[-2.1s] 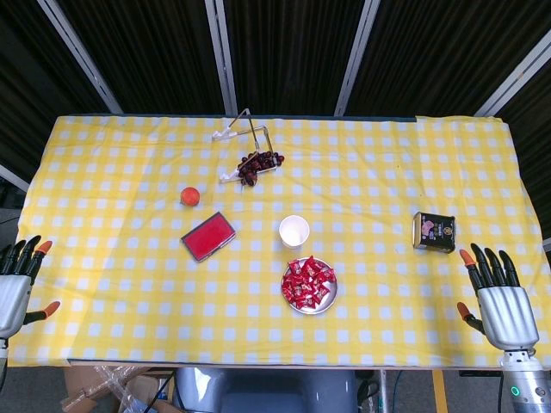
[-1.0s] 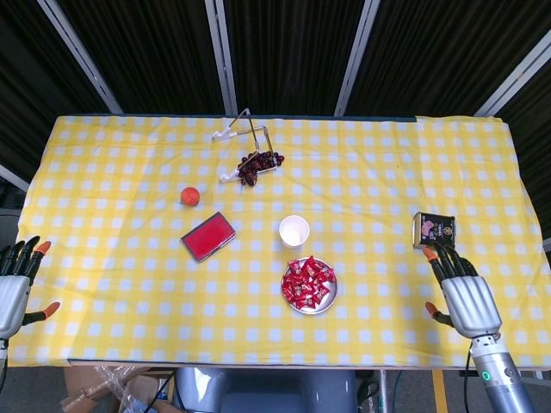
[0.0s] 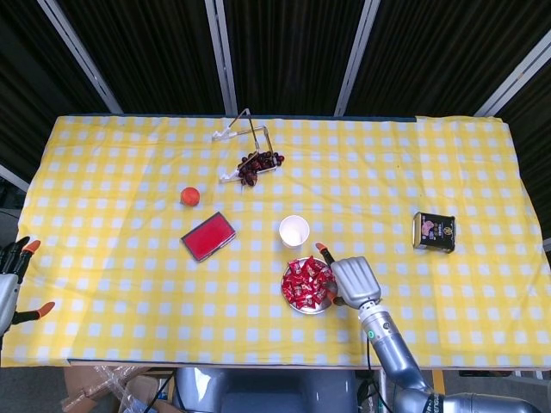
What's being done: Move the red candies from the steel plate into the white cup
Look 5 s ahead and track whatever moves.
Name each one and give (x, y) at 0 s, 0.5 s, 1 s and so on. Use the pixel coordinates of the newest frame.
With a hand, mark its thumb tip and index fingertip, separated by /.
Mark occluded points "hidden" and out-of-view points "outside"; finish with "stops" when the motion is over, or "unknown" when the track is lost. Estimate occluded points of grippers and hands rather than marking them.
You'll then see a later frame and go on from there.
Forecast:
red wrapped candy: (295, 268) (295, 268) (295, 268) (295, 268) (301, 271) (301, 271) (301, 261) (302, 242) (298, 234) (294, 236) (293, 237)
right robot hand: (328, 293)/(318, 244) (323, 302)/(314, 259) (315, 305)/(306, 256) (315, 303)/(307, 259) (312, 296)/(309, 278) (307, 284)/(306, 278) (307, 267)/(306, 261) (308, 247)/(307, 241) (306, 239)/(304, 231) (304, 241)/(300, 228) (307, 272)/(301, 247)

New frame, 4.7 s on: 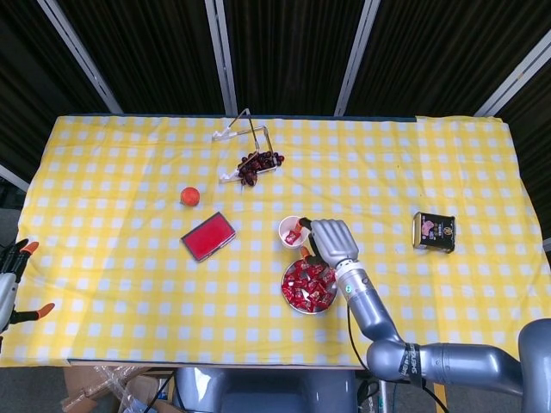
red wrapped candy: (307, 267) (307, 267) (308, 269) (312, 272) (315, 274) (315, 272) (309, 249) (304, 231) (298, 231) (294, 234) (294, 235)
right robot hand: (302, 249)/(297, 230) (311, 288)/(304, 259) (309, 303)/(307, 264) (315, 301)/(313, 267) (319, 292)/(315, 268) (315, 280)/(313, 264) (309, 257)/(306, 243) (303, 239)/(300, 225) (299, 240)/(295, 223) (297, 242)/(291, 218) (299, 257)/(291, 227)

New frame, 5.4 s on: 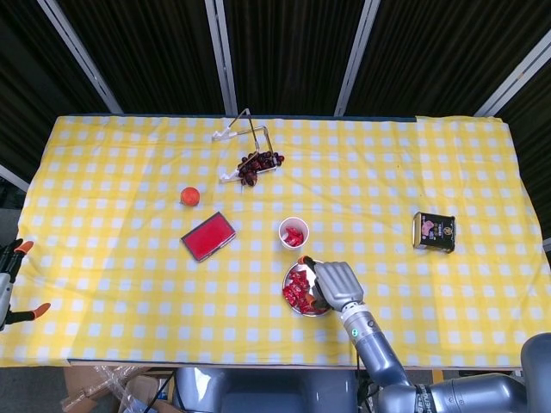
red wrapped candy: (297, 288) (297, 288) (297, 290) (299, 292) (302, 282) (303, 255) (298, 239) (294, 237) stops
red wrapped candy: (301, 300) (301, 300) (302, 300) (306, 296) (312, 286) (317, 281) stops
red wrapped candy: (307, 307) (307, 307) (306, 305) (306, 300) (305, 293) stops
red wrapped candy: (289, 295) (289, 295) (289, 296) (289, 301) (286, 314) stops
right robot hand: (307, 296)/(300, 262) (302, 305)/(294, 271) (298, 304)/(292, 274) (299, 300)/(298, 285) (302, 289)/(300, 276) (305, 261)/(303, 249) (304, 244)/(300, 228) (308, 255)/(302, 232) (316, 281)/(310, 251) (323, 297)/(319, 262) (319, 298)/(315, 265)

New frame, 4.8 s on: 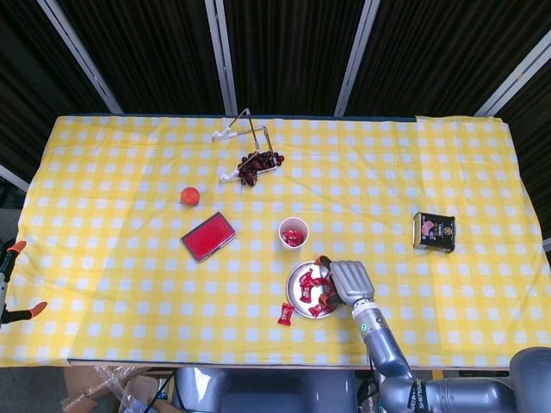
red wrapped candy: (318, 281) (316, 282) (313, 283) (313, 255) (307, 239) (298, 231) (293, 229) stops
right robot hand: (321, 298)/(317, 262) (317, 299)/(312, 268) (314, 290)/(313, 279) (313, 261)/(312, 250) (308, 244)/(306, 233) (306, 243)/(301, 224) (316, 272)/(309, 242) (323, 297)/(316, 263) (314, 303)/(308, 269) (311, 297)/(307, 276) (312, 287)/(310, 279)

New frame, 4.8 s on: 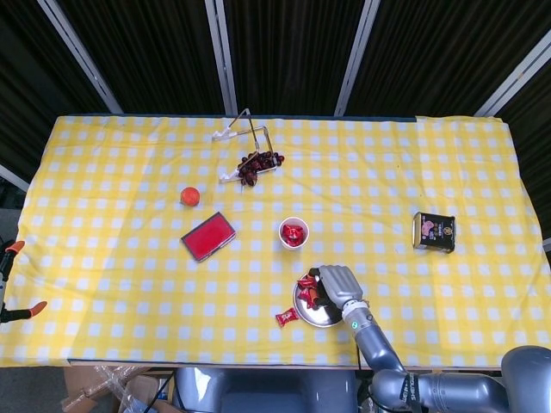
red wrapped candy: (307, 295) (307, 286) (304, 258) (301, 236) stops
red wrapped candy: (306, 282) (297, 278) (293, 275) stops
right robot hand: (312, 291)/(310, 281) (312, 282)/(310, 276) (310, 255)/(308, 250) (309, 234)/(307, 225) (309, 239)/(303, 217) (303, 265)/(295, 239) (294, 305)/(282, 278) (301, 326)/(285, 299) (298, 330)/(284, 306) (293, 327)/(281, 306) (292, 327)/(284, 312)

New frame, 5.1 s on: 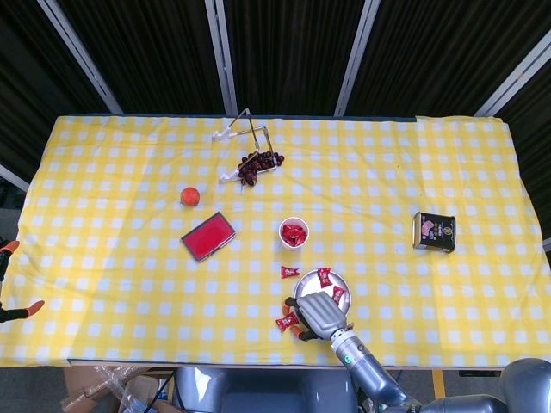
red wrapped candy: (287, 322) (285, 325) (282, 303) (298, 256) (301, 234) (298, 235) stops
right robot hand: (292, 327)/(285, 313) (289, 326)/(285, 319) (288, 303)/(284, 297) (305, 256)/(303, 250) (307, 235)/(304, 227) (306, 243)/(298, 216) (303, 276)/(294, 250) (296, 290)/(288, 267) (295, 288)/(289, 267) (294, 285)/(289, 267) (296, 281)/(294, 274)

